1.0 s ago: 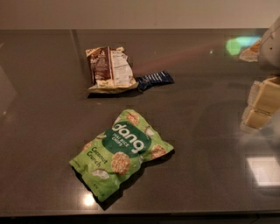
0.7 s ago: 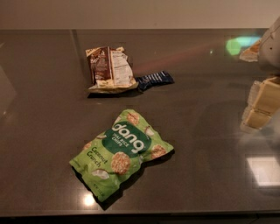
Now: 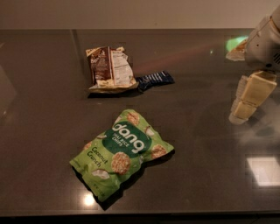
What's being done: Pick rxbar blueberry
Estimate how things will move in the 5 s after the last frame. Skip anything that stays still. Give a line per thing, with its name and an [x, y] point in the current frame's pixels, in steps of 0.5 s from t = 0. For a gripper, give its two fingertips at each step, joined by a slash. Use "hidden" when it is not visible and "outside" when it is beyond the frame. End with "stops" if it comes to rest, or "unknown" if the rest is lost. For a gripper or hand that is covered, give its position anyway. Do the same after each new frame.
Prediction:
robot gripper: [235, 122]/[227, 57] [216, 110]/[210, 54] [198, 102]/[193, 52] [185, 97]/[180, 53] [175, 95]/[171, 55] [165, 93]/[163, 57] [159, 95]/[157, 60] [156, 95]/[154, 63] [154, 94]/[153, 68] [155, 85]/[153, 74] [158, 78]/[156, 74]

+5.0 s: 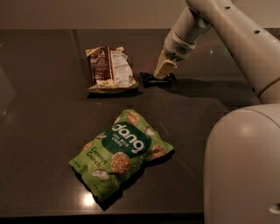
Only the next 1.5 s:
blue RXBAR snack bar: [158, 79] [163, 74] [168, 65] [171, 58]
robot gripper: [158, 78]/[156, 74] [163, 73]/[160, 70] [168, 64]/[165, 61] [171, 56]/[169, 53]

